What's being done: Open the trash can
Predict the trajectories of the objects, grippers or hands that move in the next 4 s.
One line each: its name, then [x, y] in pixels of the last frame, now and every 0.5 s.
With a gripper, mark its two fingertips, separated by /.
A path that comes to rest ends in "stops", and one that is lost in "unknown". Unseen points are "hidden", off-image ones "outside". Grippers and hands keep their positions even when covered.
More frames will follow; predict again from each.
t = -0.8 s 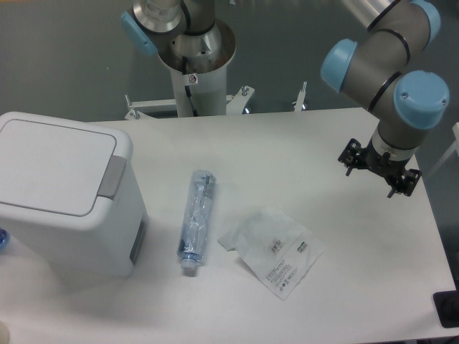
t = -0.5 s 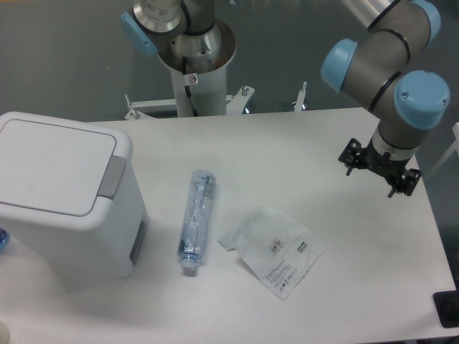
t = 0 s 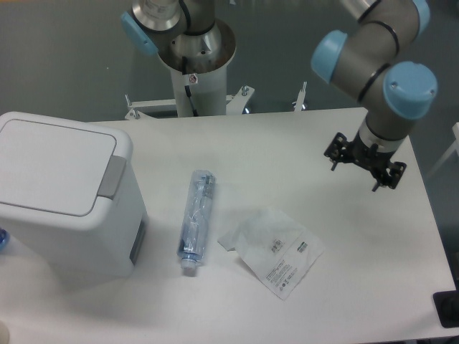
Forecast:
white trash can lid: [52, 167] [52, 167] [52, 167] [52, 167] [52, 167] [52, 167] [41, 157] [6, 126] [6, 140]
gripper: [374, 189]/[336, 169] [331, 186]/[290, 172] [272, 201]/[224, 190] [217, 202]/[166, 188] [180, 196]/[128, 180] [167, 194]/[116, 177] [166, 195]/[115, 178] [166, 196]/[115, 179] [195, 199]/[142, 184]

